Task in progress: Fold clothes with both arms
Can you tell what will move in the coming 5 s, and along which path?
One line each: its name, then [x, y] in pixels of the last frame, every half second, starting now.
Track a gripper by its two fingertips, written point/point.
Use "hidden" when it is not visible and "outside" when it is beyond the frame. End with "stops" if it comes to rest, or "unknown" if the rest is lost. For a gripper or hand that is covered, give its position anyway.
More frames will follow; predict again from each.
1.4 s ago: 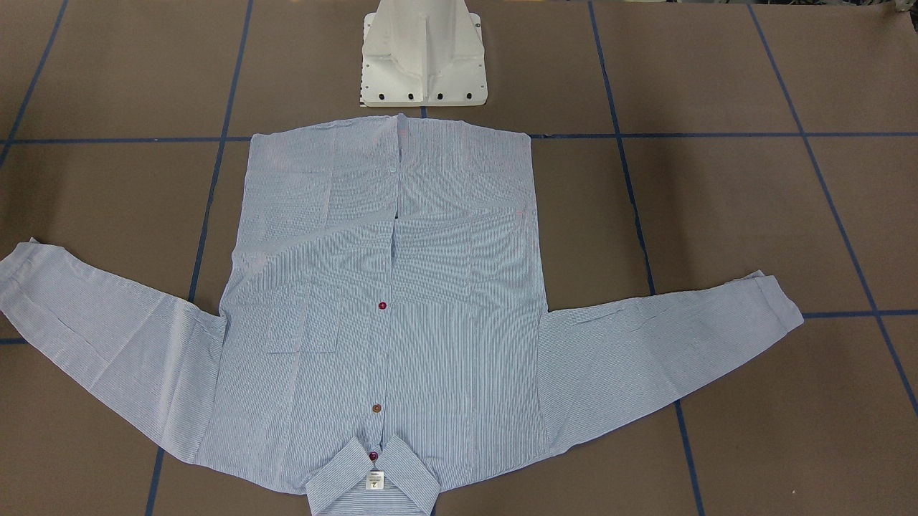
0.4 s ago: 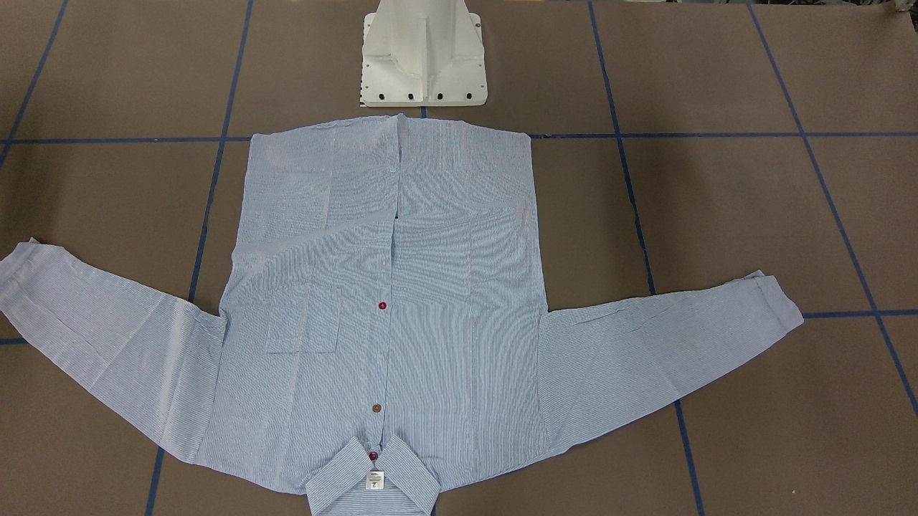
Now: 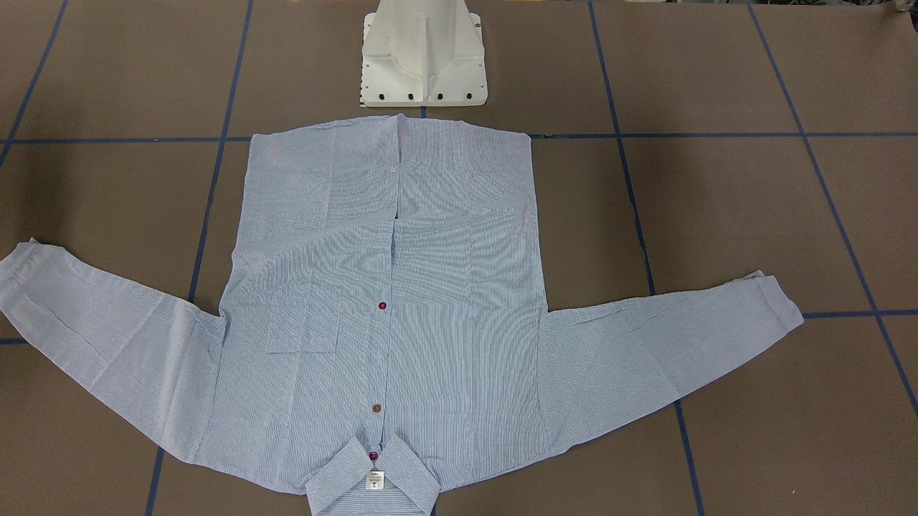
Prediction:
robot's right gripper: outside outside [28, 257]/outside [39, 255]/outside [46, 251]/[4, 259] [43, 251]/[15, 257] [41, 247]/[13, 252] [36, 248]/[7, 252] [34, 249]/[4, 253] [28, 249]/outside [28, 249]/outside

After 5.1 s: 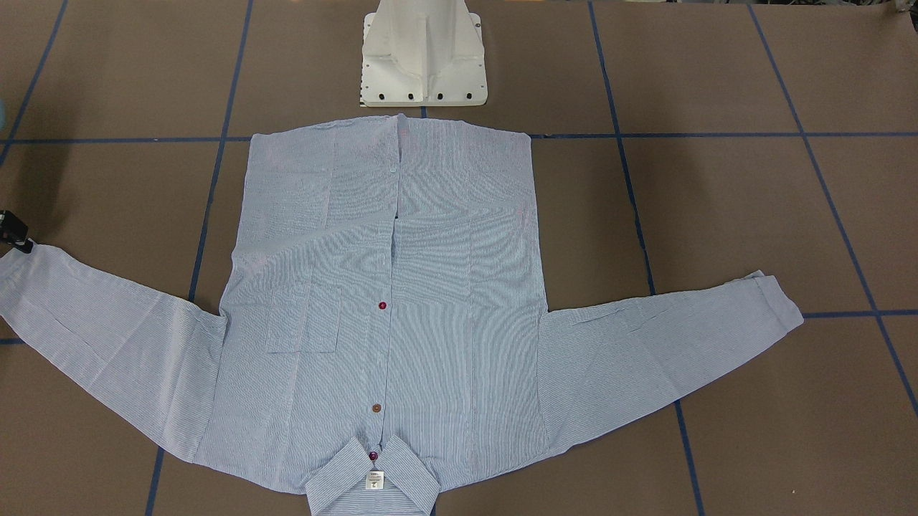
robot's right gripper: [29, 249]/outside [32, 250]/[1, 252] [14, 253]/[4, 253] [6, 254]/[3, 254] [41, 251]/[1, 253] [35, 238]/outside [35, 238]/outside [36, 242]/outside [43, 237]/outside stops

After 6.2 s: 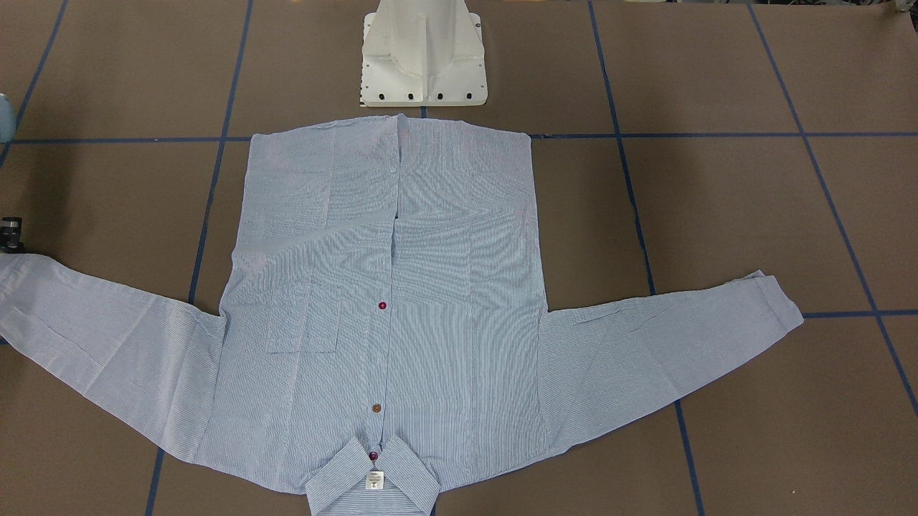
light blue striped shirt: [387, 322] [386, 323] [385, 324] [384, 324] [388, 322] [408, 318] [429, 314] stops
robot's right gripper: [22, 250]/[17, 251] [12, 254]/[12, 254] outside outside [75, 248]/[74, 248] [270, 237]/[269, 237] [419, 270]/[419, 270] [445, 288]/[444, 288] [460, 286]/[459, 286] [498, 267]/[469, 281] [476, 271]/[424, 290]

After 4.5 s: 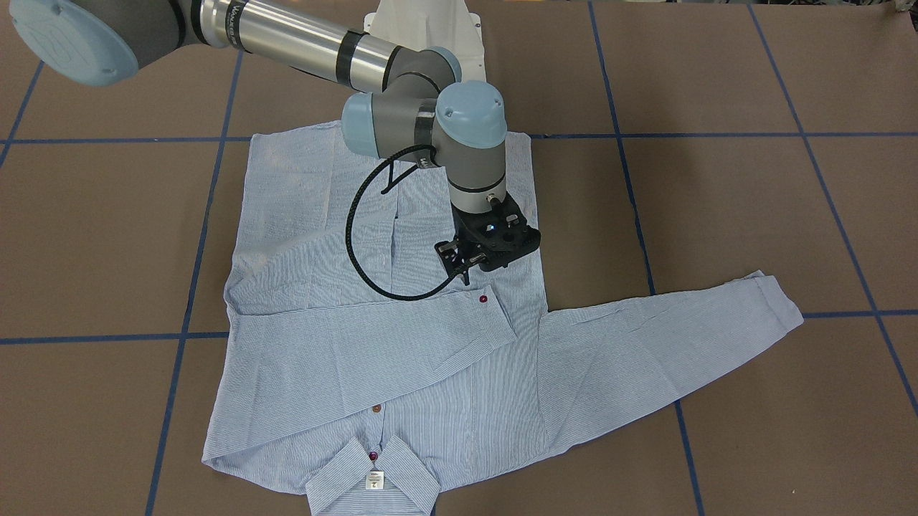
robot's left gripper: outside outside outside/[865, 210] [869, 279]/[824, 286] [797, 297]/[761, 308] [781, 294]/[748, 304] [787, 287]/[756, 297] [788, 290]/[769, 297] [779, 294]/[775, 295] [771, 291]/[770, 291] [744, 266]/[744, 266]
robot's right gripper: [499, 267]/[468, 282] [475, 271]/[422, 290] [380, 279]/[317, 291] [265, 282]/[196, 298] [242, 285]/[171, 302] [239, 286]/[168, 303] [239, 286]/[168, 303] [239, 286]/[168, 303] [238, 286]/[167, 303] [238, 286]/[167, 303] [212, 278]/[141, 292]

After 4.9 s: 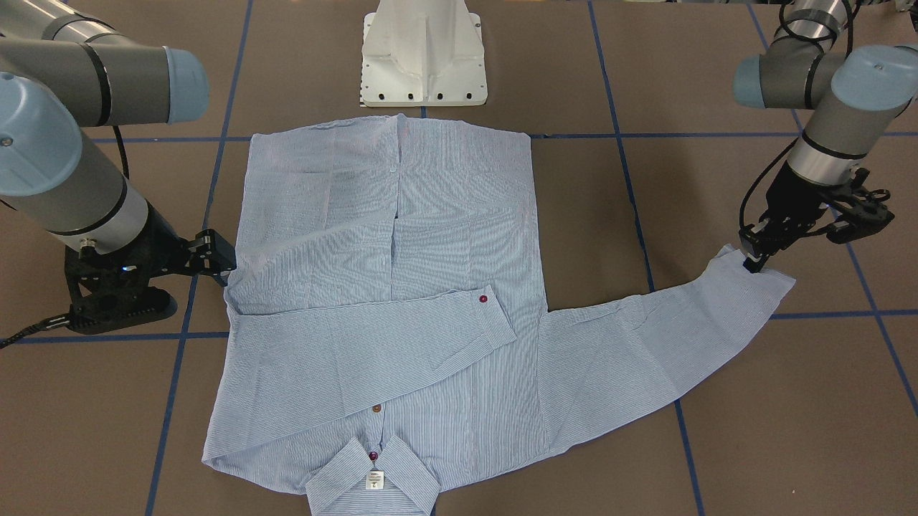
light blue striped shirt: [435, 311] [425, 311] [410, 309] [395, 307] [381, 305] stops
robot's left gripper: [749, 270]/[748, 270] [688, 249]/[688, 249] [507, 246]/[507, 246] [398, 278]/[397, 278] [369, 272]/[369, 272] [300, 252]/[300, 252] [289, 254]/[284, 255] [303, 241]/[250, 232] [357, 252]/[304, 247] [462, 199]/[412, 192] [496, 180]/[447, 172]
robot's right gripper: [221, 281]/[151, 296] [162, 261]/[91, 270] [125, 230]/[55, 239] [120, 226]/[49, 235] [121, 227]/[51, 236] [125, 228]/[55, 237] [130, 228]/[60, 238] [137, 225]/[68, 236] [155, 220]/[88, 229] [227, 205]/[172, 211] [278, 167]/[230, 169]

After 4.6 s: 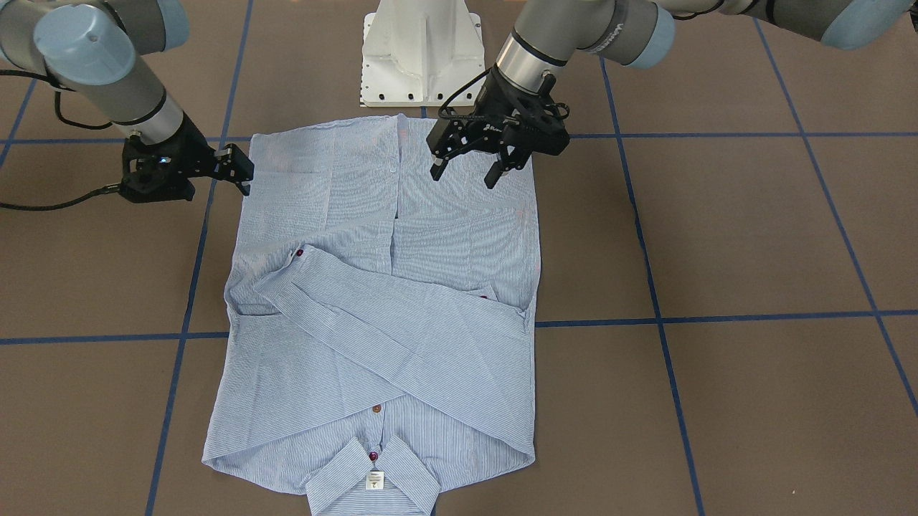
robot's left gripper: [483, 188]/[433, 179] [497, 179]/[448, 171] [497, 178]/[448, 169] [496, 178]/[447, 169] [496, 178]/[447, 169] [498, 177]/[449, 168] [502, 173]/[453, 164] [503, 169]/[454, 159] [504, 167]/[455, 158] [506, 168]/[457, 159] [524, 169]/[479, 167]
robot's right gripper: [245, 194]/[192, 198] [286, 160]/[239, 160] [283, 144]/[238, 145] [274, 138]/[234, 137] [271, 133]/[237, 133] [269, 132]/[242, 132] [267, 134]/[243, 133] [263, 134]/[243, 134] [260, 135]/[246, 134] [259, 132]/[258, 132] [277, 122]/[276, 122]

